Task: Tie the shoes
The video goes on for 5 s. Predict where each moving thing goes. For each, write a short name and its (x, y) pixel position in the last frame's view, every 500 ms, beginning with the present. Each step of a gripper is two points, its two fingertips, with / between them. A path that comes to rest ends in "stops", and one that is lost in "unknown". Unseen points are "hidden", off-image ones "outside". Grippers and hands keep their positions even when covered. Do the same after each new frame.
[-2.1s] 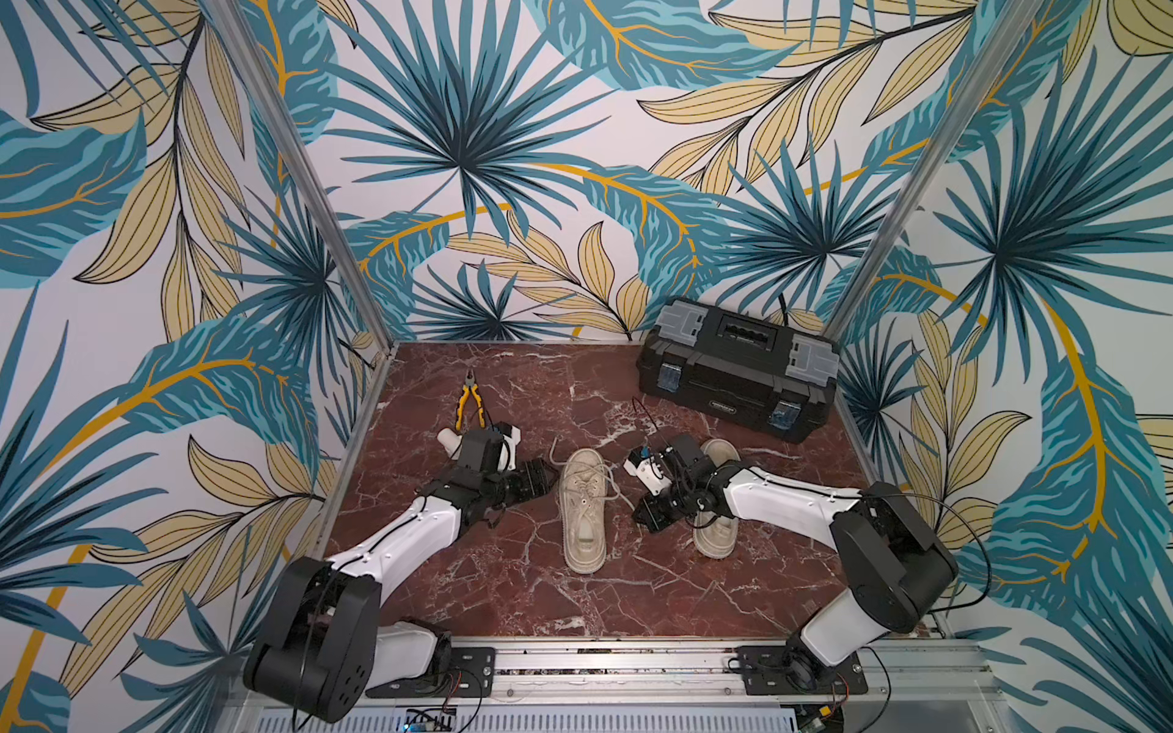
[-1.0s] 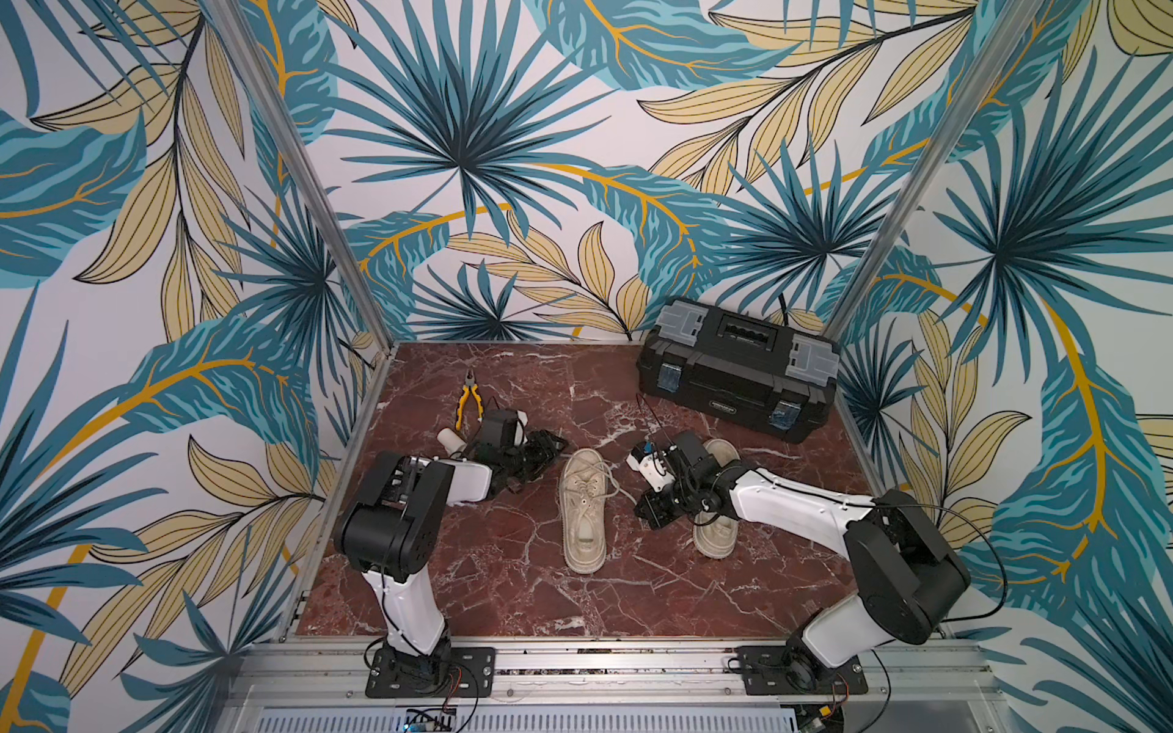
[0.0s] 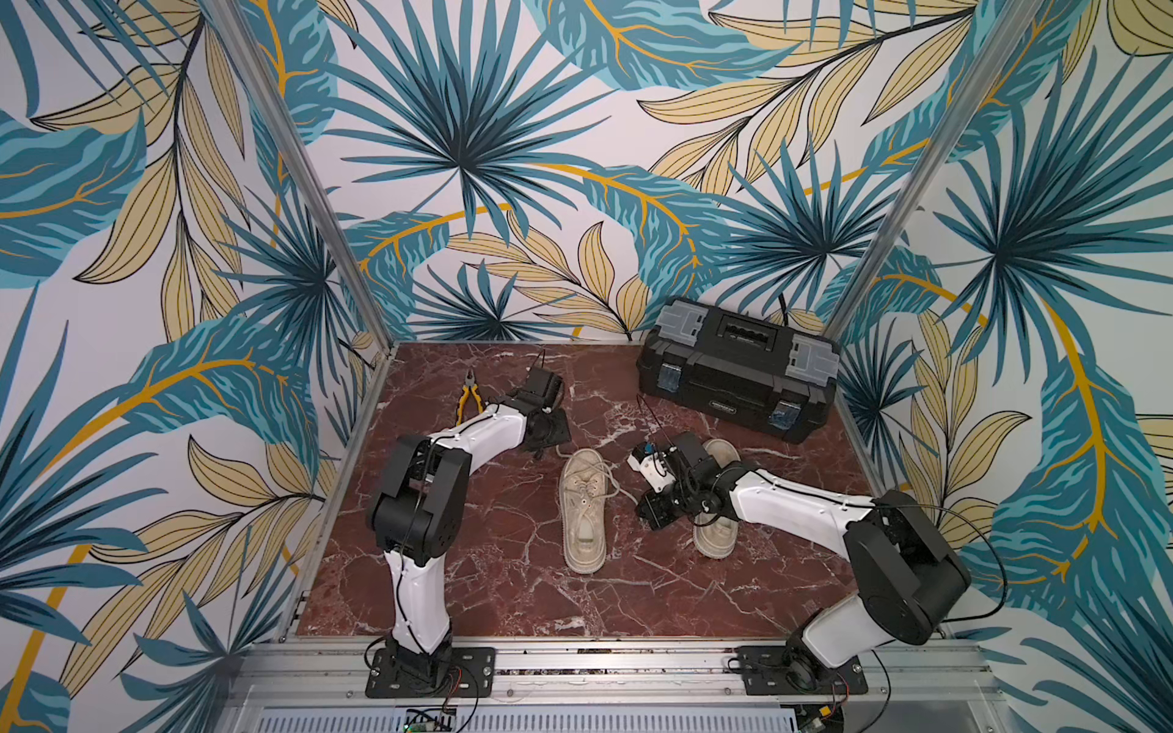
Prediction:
robot's left gripper: (546, 439)/(566, 433) (550, 449)/(564, 448) (552, 441)/(552, 441) (500, 425)/(501, 425) (466, 480)/(467, 480) (463, 487)/(464, 487) (492, 441)/(493, 441) (506, 434)/(507, 434) (503, 430)/(504, 429) (497, 428)/(497, 428) (492, 507)/(493, 507)
robot's right gripper: (637, 512)/(638, 512) (638, 511)/(639, 511) (647, 483)/(647, 483) (680, 458)/(681, 458) (726, 473)/(727, 472) (734, 480)/(734, 480) (665, 500)/(668, 499) (621, 491)/(638, 477) (559, 493)/(571, 480) (563, 491)/(563, 491) (570, 488)/(571, 488)

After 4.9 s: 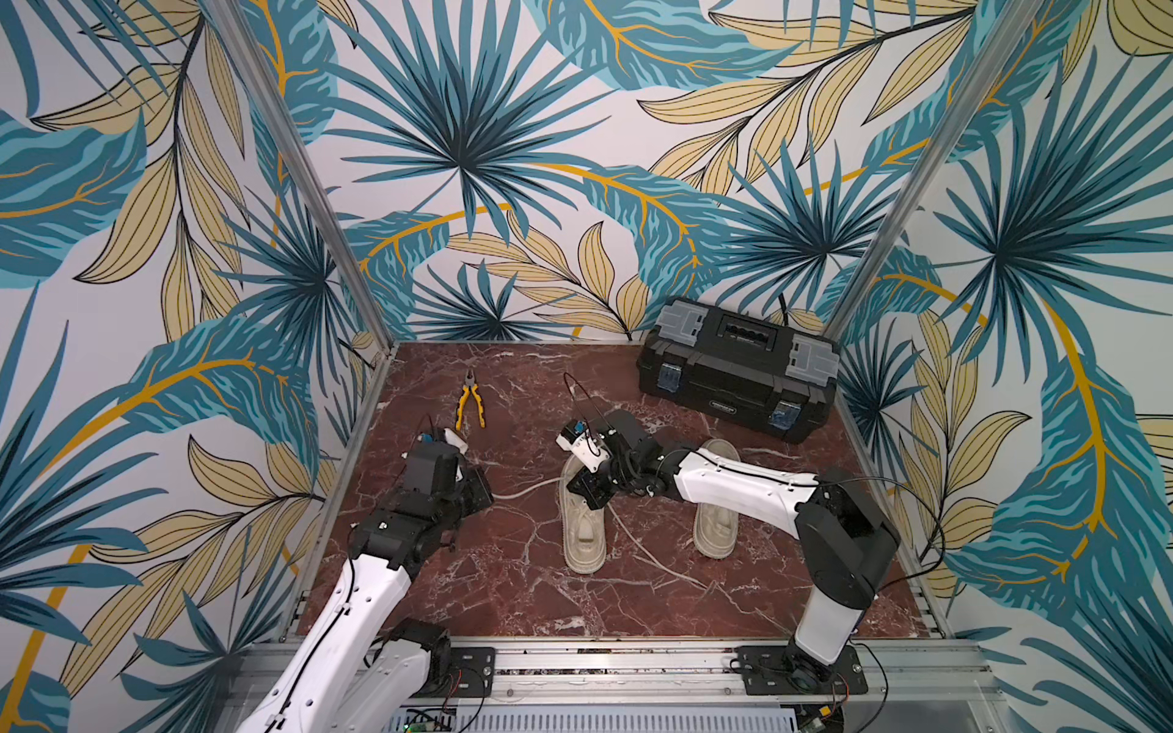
robot's left gripper: (484, 482)/(484, 482) (526, 529)/(538, 524) (528, 481)/(548, 472) (560, 472)/(576, 464) (568, 482)/(580, 476) (576, 481)/(582, 478) (582, 481)/(583, 481) (582, 482)/(582, 482) (581, 483)/(582, 483) (582, 482)/(583, 482) (589, 475)/(590, 474)
robot's right gripper: (569, 487)/(570, 487) (574, 494)/(574, 493) (577, 493)/(577, 492) (577, 492)/(577, 491) (579, 489)/(579, 488) (579, 490)/(580, 490) (600, 493)/(615, 484) (648, 552)/(666, 543) (654, 569)/(669, 561) (659, 544)/(659, 544) (601, 439)/(601, 439)

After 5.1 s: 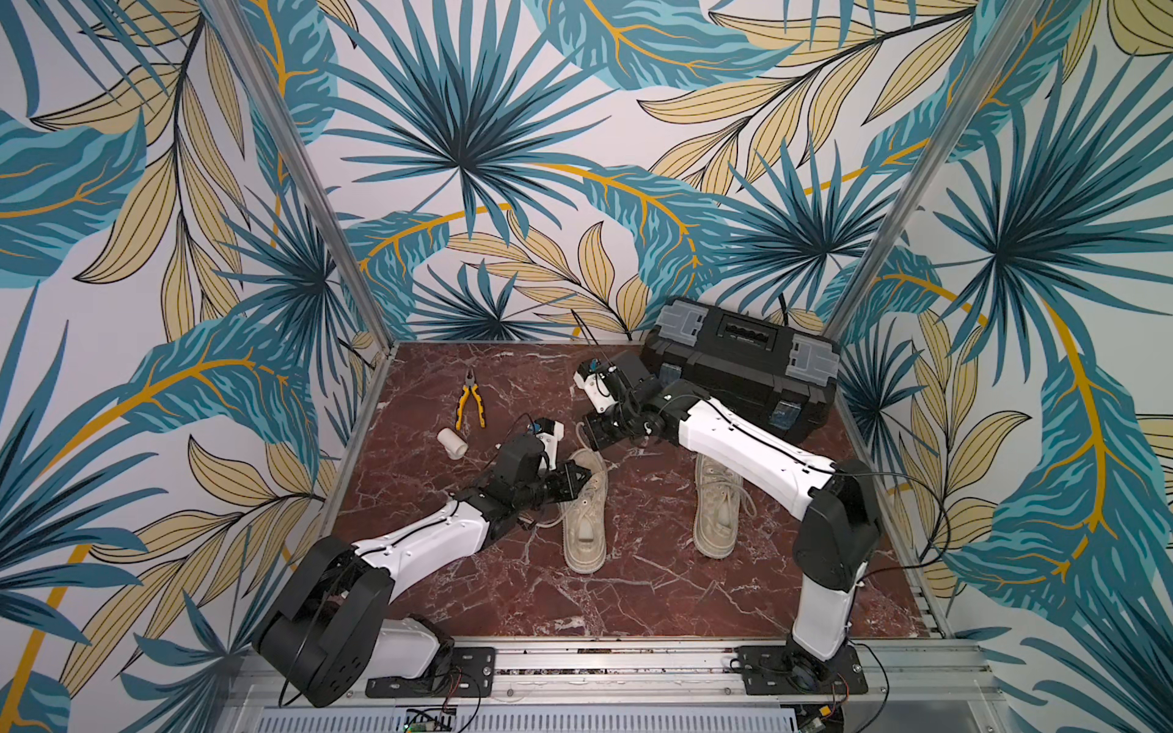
robot's left gripper: (589, 475)/(590, 475) (588, 478)/(588, 478) (588, 478)/(589, 478) (589, 475)/(590, 475) (590, 473)/(590, 473) (572, 474)/(588, 471) (521, 473)/(542, 471) (537, 477)/(554, 479) (543, 479)/(557, 482) (546, 477)/(546, 477) (517, 455)/(517, 455)
robot's right gripper: (586, 430)/(586, 430) (551, 434)/(558, 429) (606, 450)/(621, 439) (590, 492)/(601, 483) (578, 493)/(588, 486) (582, 487)/(583, 487) stops

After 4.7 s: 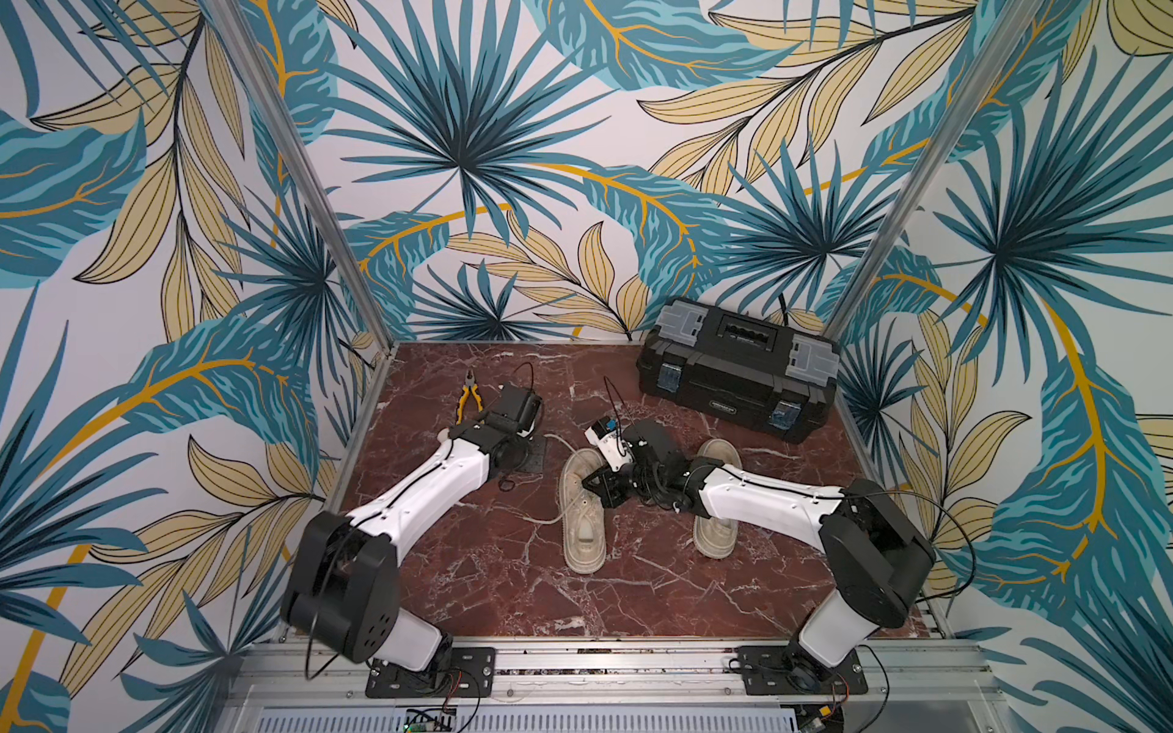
robot's left gripper: (531, 456)/(531, 456) (523, 469)/(523, 469) (582, 515)/(583, 515) (641, 552)/(644, 554) (629, 508)/(643, 521) (561, 475)/(577, 477) (586, 474)/(596, 474) (592, 472)/(597, 472) (592, 474)/(592, 474) stops
robot's right gripper: (584, 483)/(585, 483) (589, 482)/(590, 481) (592, 479)/(592, 479) (592, 474)/(593, 474) (590, 475)/(591, 474) (592, 484)/(593, 484) (590, 486)/(591, 486) (589, 487)/(589, 487) (601, 487)/(613, 478) (602, 522)/(612, 515) (600, 526)/(604, 523)

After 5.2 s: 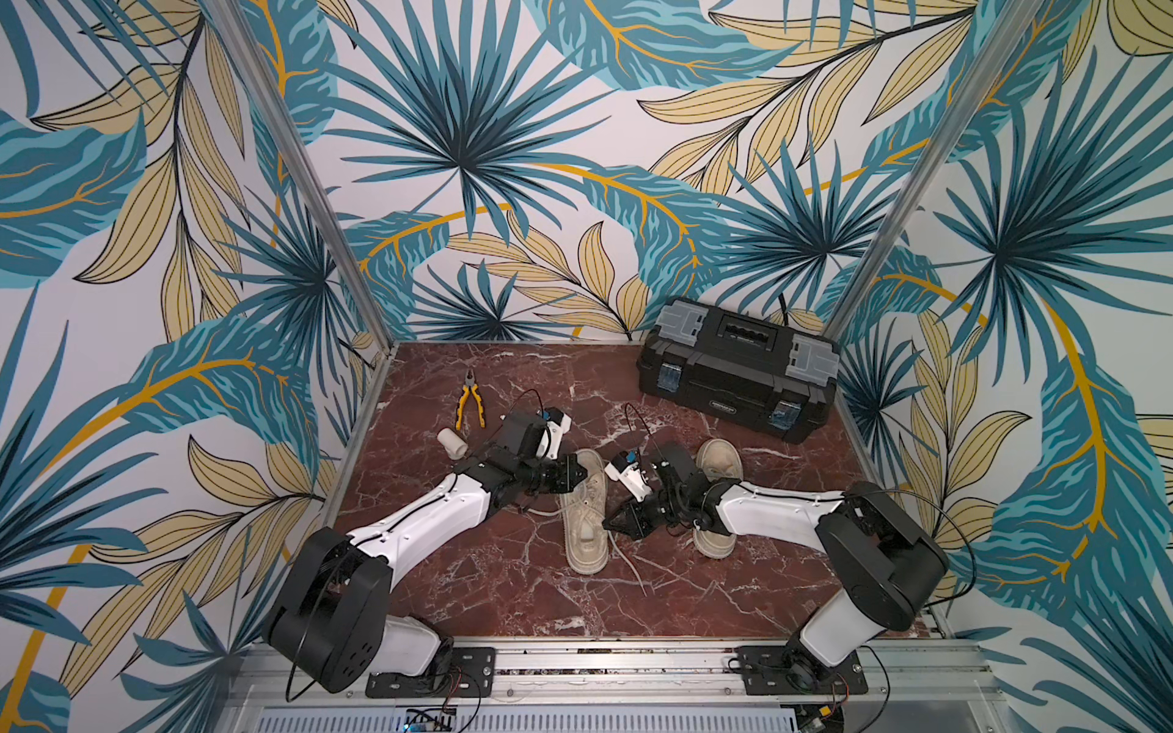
robot's left gripper: (585, 473)/(585, 473) (581, 474)/(582, 474) (581, 474)/(581, 474) (580, 474)/(580, 474) (583, 471)/(584, 471) (601, 494)/(601, 494) (618, 516)/(618, 516) (611, 512)/(623, 517) (568, 494)/(581, 495) (576, 501)/(584, 501) (584, 502)/(585, 502)
robot's right gripper: (604, 525)/(605, 524) (617, 526)/(618, 525) (598, 535)/(603, 532) (602, 535)/(604, 534) (622, 514)/(623, 514) (633, 504)/(633, 504) (621, 502)/(622, 502) stops

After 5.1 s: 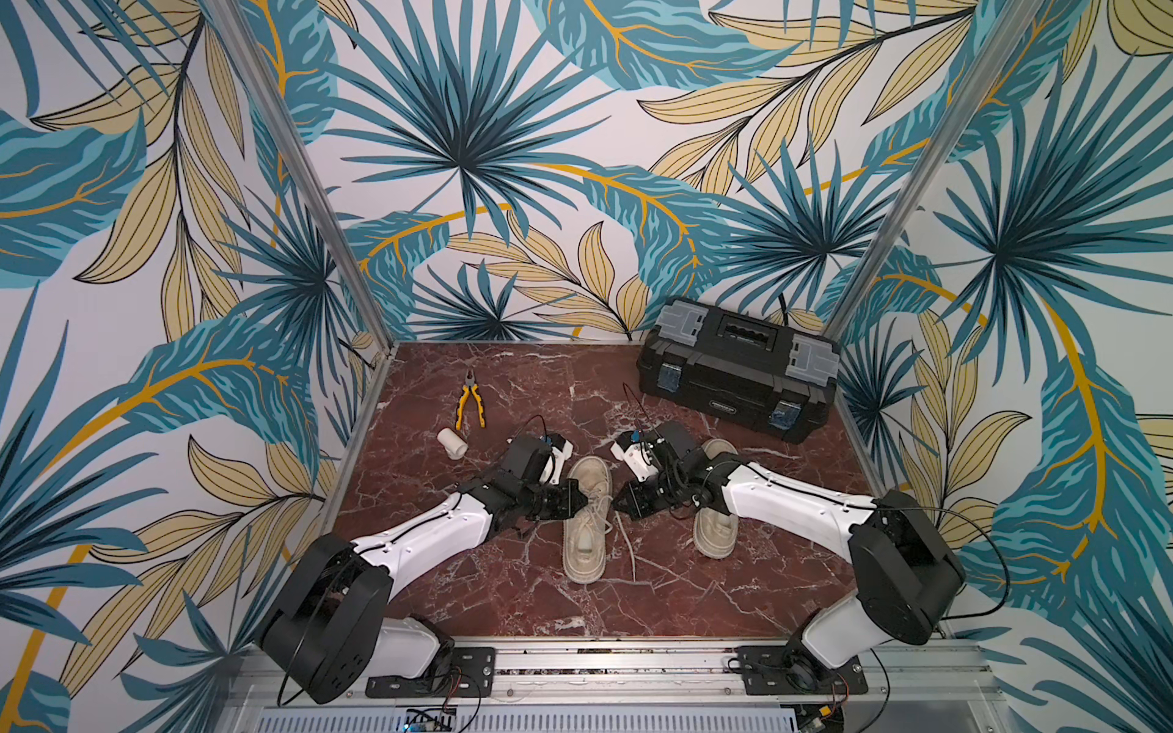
robot's right gripper: (614, 505)/(614, 505) (602, 496)/(603, 495) (597, 512)/(598, 512) (596, 513)/(597, 513) (595, 509)/(595, 509) stops

